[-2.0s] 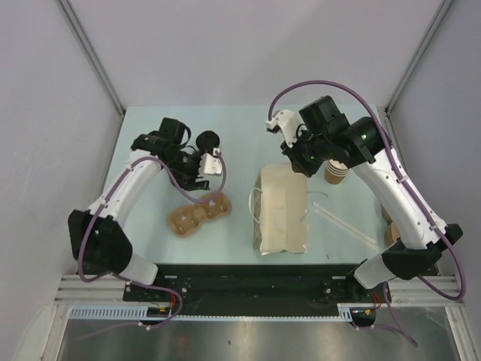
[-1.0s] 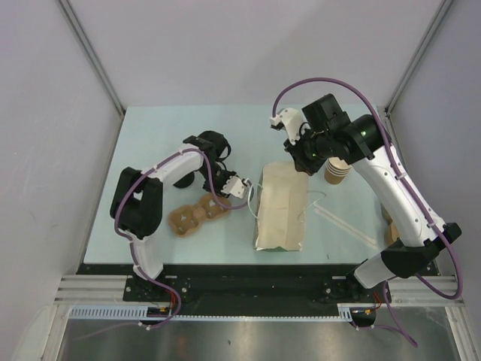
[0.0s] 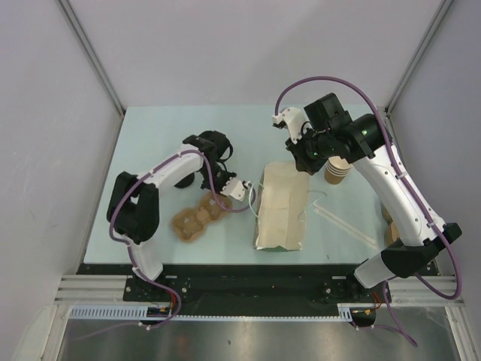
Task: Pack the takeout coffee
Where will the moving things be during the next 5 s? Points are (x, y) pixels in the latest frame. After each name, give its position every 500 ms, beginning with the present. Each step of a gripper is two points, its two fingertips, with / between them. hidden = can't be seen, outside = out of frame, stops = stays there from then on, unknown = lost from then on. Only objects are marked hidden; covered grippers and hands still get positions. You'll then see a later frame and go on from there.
brown pulp cup carrier: (201, 216) (208, 179) (213, 127) (238, 128) (268, 156) (280, 176) (277, 191) (272, 210) (267, 219) stops
green paper bag with handles: (281, 207) (283, 208) (278, 208) (276, 207) (275, 206) (274, 205) (273, 204) (272, 207) stops
robot's left gripper: (221, 193)/(221, 193) (208, 148)/(208, 148) (178, 94)/(178, 94) (216, 94)/(216, 94) (267, 137)/(267, 137) (268, 148)/(268, 148) (271, 168)/(271, 168) (271, 188)/(271, 188) (269, 198)/(269, 198) (266, 196)/(266, 196) (264, 190)/(264, 195)
robot's right gripper: (298, 168)/(298, 168) (299, 169)/(299, 169) (298, 170)/(298, 170) (297, 169)/(297, 169) (297, 167)/(297, 167) (297, 167)/(297, 167) (297, 166)/(297, 166) (290, 170)/(290, 170) (292, 170)/(292, 170) (290, 173)/(290, 173) (285, 173)/(285, 173)

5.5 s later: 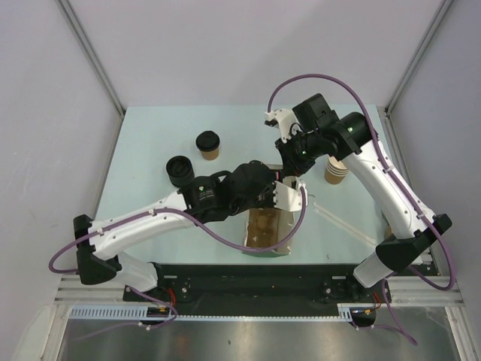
brown pulp cup carrier: (264, 219) (265, 218) (265, 218) (270, 216) (272, 210) (266, 212) (268, 217) stops
robot's left gripper: (268, 172)/(270, 188) (267, 170)/(269, 196) (219, 116)/(235, 145) (187, 130)/(208, 149) (201, 131)/(220, 146) (200, 132)/(218, 144) (206, 136)/(223, 147) (212, 138)/(226, 152) (236, 157)/(241, 176) (259, 166)/(265, 180) (263, 170)/(263, 170)
robot's right gripper: (285, 173)/(285, 173) (285, 173)/(285, 173) (286, 174)/(286, 174) (290, 175)/(290, 175) (278, 163)/(278, 163) (274, 154)/(274, 154) (273, 161)/(283, 156) (270, 155)/(277, 146) (276, 183)/(276, 183) (278, 187)/(278, 187) (284, 190)/(284, 190)

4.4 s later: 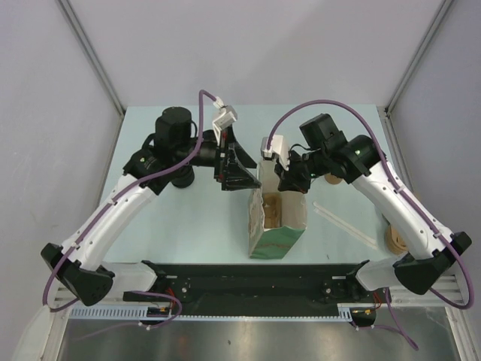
green paper bag with handles: (277, 211) (278, 213) (273, 211) (270, 210) (270, 210) (268, 210) (266, 210) (262, 209) (261, 210) (267, 208) (271, 208)
robot's left gripper: (257, 166)/(261, 183) (264, 169)/(265, 171) (252, 167)/(252, 167) (245, 168)/(245, 168) (238, 170)/(238, 170) (235, 167)/(235, 167) (235, 166)/(235, 166) (234, 165)/(234, 165) (234, 166)/(234, 166) (235, 168)/(235, 168) (236, 170)/(236, 170)
robot's right gripper: (278, 188)/(278, 188) (282, 192)/(282, 192) (286, 196)/(286, 196) (282, 203)/(282, 203) (283, 198)/(283, 198) (287, 205)/(287, 205) (282, 210)/(282, 210) (278, 213)/(278, 213) (277, 211)/(277, 211) (275, 201)/(274, 195) (266, 172)/(269, 150)

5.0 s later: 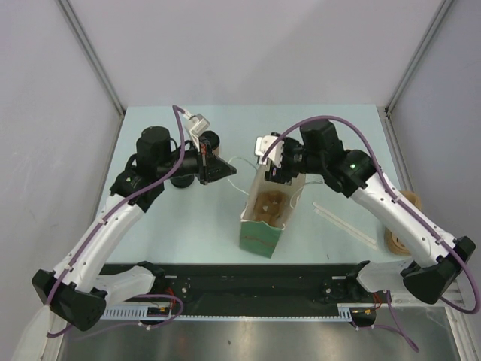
robot's left gripper: (236, 170)/(236, 170) (235, 173)/(235, 173) (234, 174)/(234, 174) (220, 175)/(234, 190) (196, 156)/(215, 164) (198, 136)/(218, 144) (195, 125)/(217, 131) (194, 130)/(214, 136) (196, 136)/(216, 141) (196, 139)/(216, 143) (198, 140)/(215, 143)
robot's right gripper: (266, 172)/(269, 150) (281, 156)/(291, 132) (289, 169)/(295, 153) (283, 161)/(283, 161) (275, 169)/(275, 169) stops

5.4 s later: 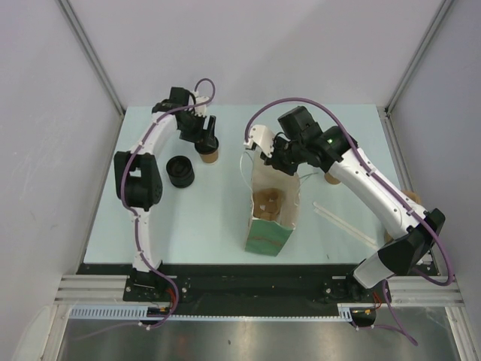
brown pulp cup carrier: (267, 212) (267, 212) (267, 212) (267, 212) (267, 212) (267, 212) (262, 213) (254, 214) hidden hidden hidden
green paper bag with handles: (273, 205) (274, 205) (274, 202) (271, 203) (270, 205) (271, 205) (264, 206) (253, 208) (250, 209) stops
coffee cup with black lid: (207, 149) (210, 146) (220, 129) (251, 148) (269, 167) (266, 185) (258, 196) (250, 192) (248, 197) (244, 199) (241, 197)
robot's left gripper: (198, 143)/(215, 146) (199, 140)/(214, 146) (203, 118)/(216, 133) (246, 137)/(251, 161) (260, 151)/(268, 171) (261, 171)/(270, 191) (254, 180)/(261, 200) (245, 176)/(252, 196) (246, 183)/(250, 204) (246, 190)/(250, 211) (238, 185)/(243, 205)
robot's right gripper: (274, 167)/(274, 167) (275, 168)/(275, 168) (279, 162)/(279, 162) (277, 155)/(277, 155) (272, 159)/(272, 159) (273, 158)/(273, 158) (281, 159)/(281, 159) (287, 177)/(288, 176) (275, 157)/(285, 148) (253, 162)/(258, 151) (264, 158)/(264, 158)

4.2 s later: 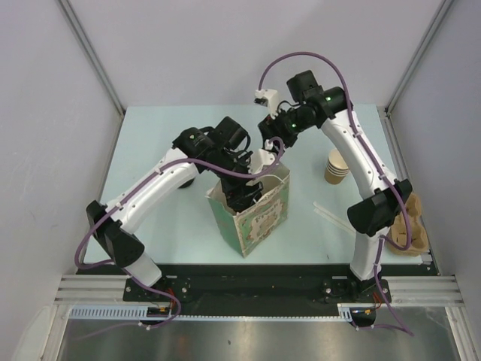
brown pulp cup carrier: hidden hidden hidden hidden hidden (242, 203) (238, 214) stops
green paper bag with handles: (250, 209) (248, 209) (247, 208) (246, 208) (245, 205) (240, 197) (232, 215) (230, 218) stops
coffee cup with black lid: (247, 199) (243, 198) (239, 197) (235, 196) (233, 197) (232, 209) (225, 215) hidden hidden hidden hidden
robot's left gripper: (245, 190)/(249, 210) (244, 189)/(249, 210) (231, 179)/(238, 199) (231, 178)/(237, 198) (228, 182)/(234, 203) (228, 196)/(233, 220) (225, 204)/(230, 228) (227, 203)/(231, 228) (228, 201)/(233, 226) (217, 201)/(222, 225) (218, 202)/(224, 226)
robot's right gripper: (262, 158)/(271, 147) (255, 160)/(255, 159) (269, 167)/(269, 167) (262, 167)/(268, 158) (256, 175)/(256, 175) (249, 167)/(249, 167) (245, 189)/(245, 189) (245, 194)/(245, 194) stops

